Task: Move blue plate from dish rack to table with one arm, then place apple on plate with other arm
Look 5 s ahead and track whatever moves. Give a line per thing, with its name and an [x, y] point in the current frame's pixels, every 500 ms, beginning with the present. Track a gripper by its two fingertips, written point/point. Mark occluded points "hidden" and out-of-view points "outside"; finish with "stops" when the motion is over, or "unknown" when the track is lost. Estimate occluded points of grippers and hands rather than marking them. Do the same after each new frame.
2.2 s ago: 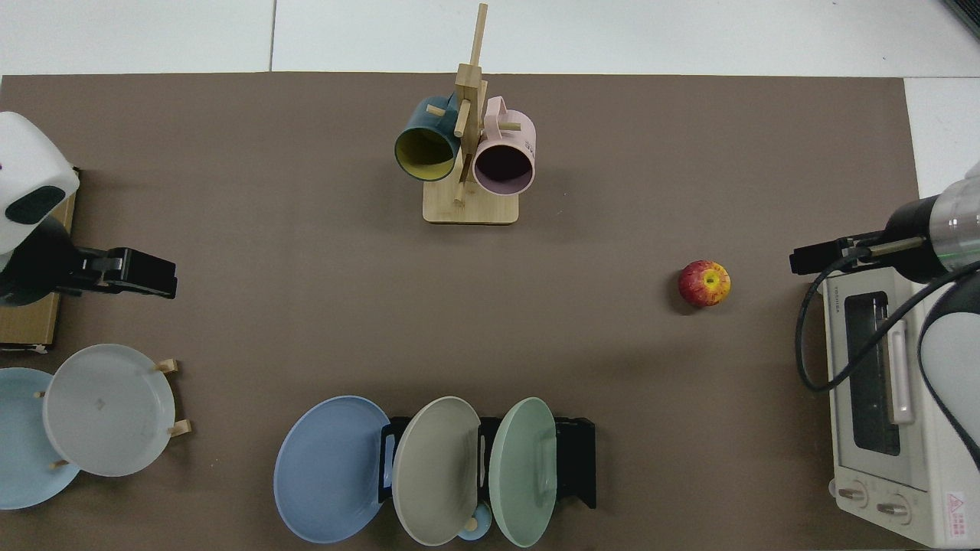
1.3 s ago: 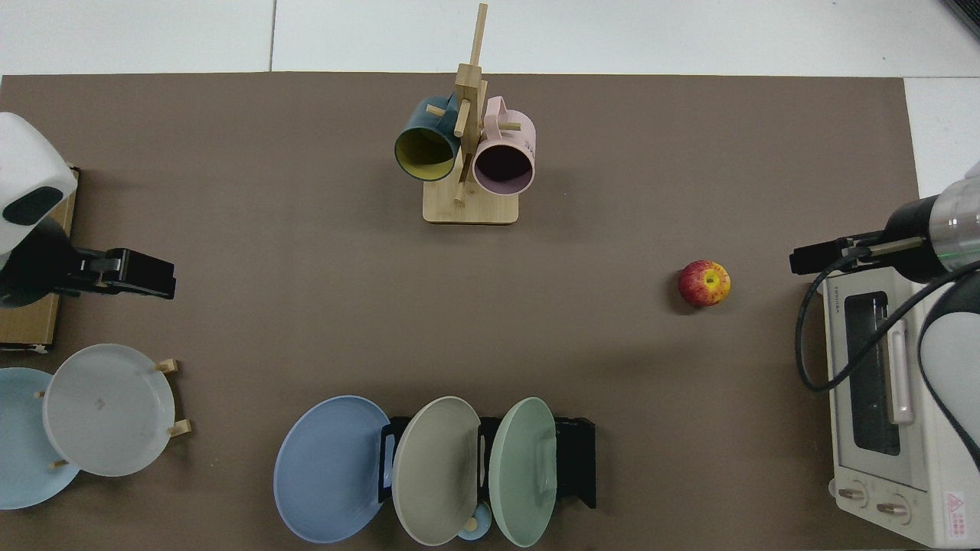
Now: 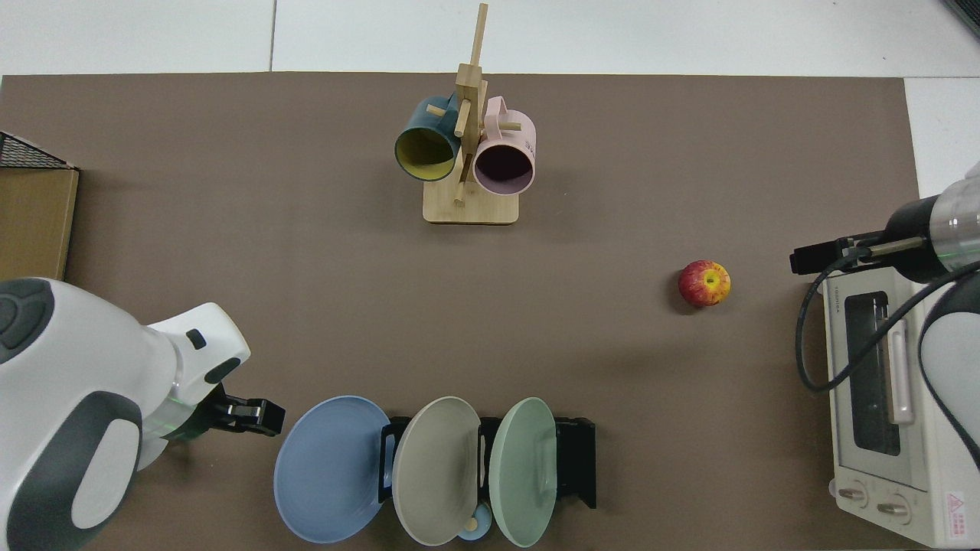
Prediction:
blue plate: [332, 468] [333, 469] [337, 470] [335, 466] [300, 433] [299, 364] [366, 330] [429, 314] [452, 320] stops
robot's left gripper: [271, 428]/[209, 423] [313, 450]/[257, 444] [317, 460]/[292, 456] [308, 458]/[299, 456] [270, 429]/[261, 427] [251, 365]/[242, 365] [330, 315]/[323, 316] [396, 314]/[389, 315] [425, 316]/[393, 320] [368, 302]/[315, 300] [248, 288]/[166, 285]
robot's right gripper: [872, 254]/[798, 264] [872, 254]/[798, 264] [872, 254]/[798, 264] [872, 254]/[798, 264] [872, 254]/[798, 264] [872, 254]/[798, 264] [857, 266]/[786, 276] [788, 272]/[727, 282] [754, 259]/[698, 268] [735, 273]/[683, 280] [717, 283]/[676, 288]

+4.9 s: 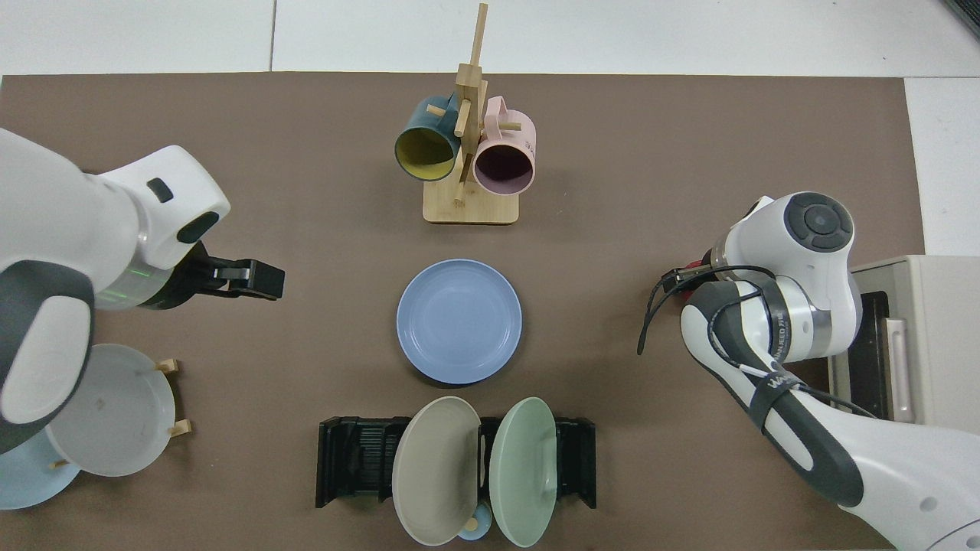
red apple: [704, 283] hidden [674, 282] [607, 301] [554, 317] hidden hidden hidden hidden [461, 323] [461, 323]
robot's left gripper: [272, 291]/[193, 288] [209, 280]/[120, 275] [147, 279]/[55, 280] [100, 279]/[8, 284] stops
robot's right gripper: [722, 282]/[675, 288] [716, 279]/[675, 285] [709, 280]/[662, 286] [633, 299]/[583, 302] [565, 319]/[515, 318] [503, 323]/[456, 319] [482, 320]/[438, 316] [485, 327]/[443, 323] [498, 319]/[441, 313] [565, 252]/[502, 256] [684, 214]/[619, 223]

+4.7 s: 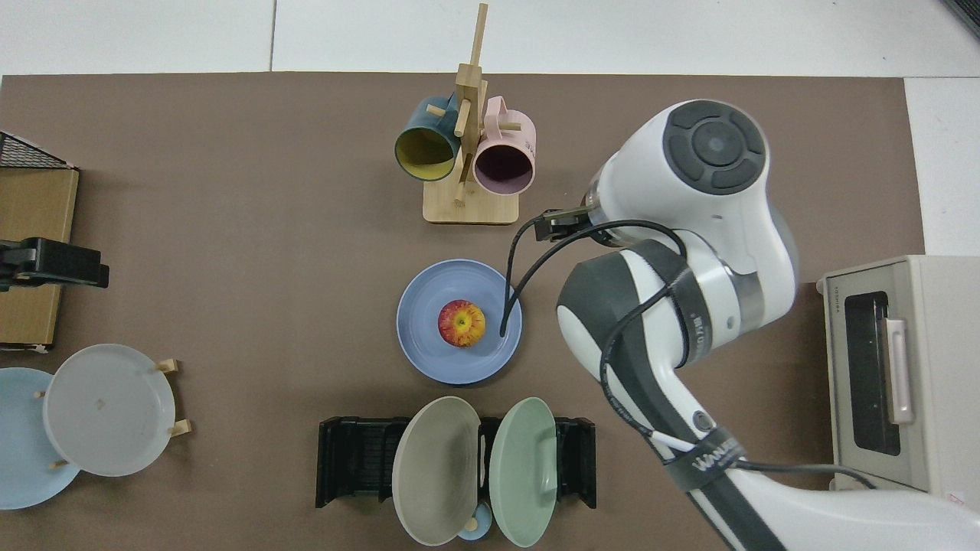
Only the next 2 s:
robot's right gripper: [621, 228]/[557, 235] [736, 203]/[669, 213] [793, 214]/[720, 226] [870, 235]/[794, 246] [896, 253]/[819, 262]

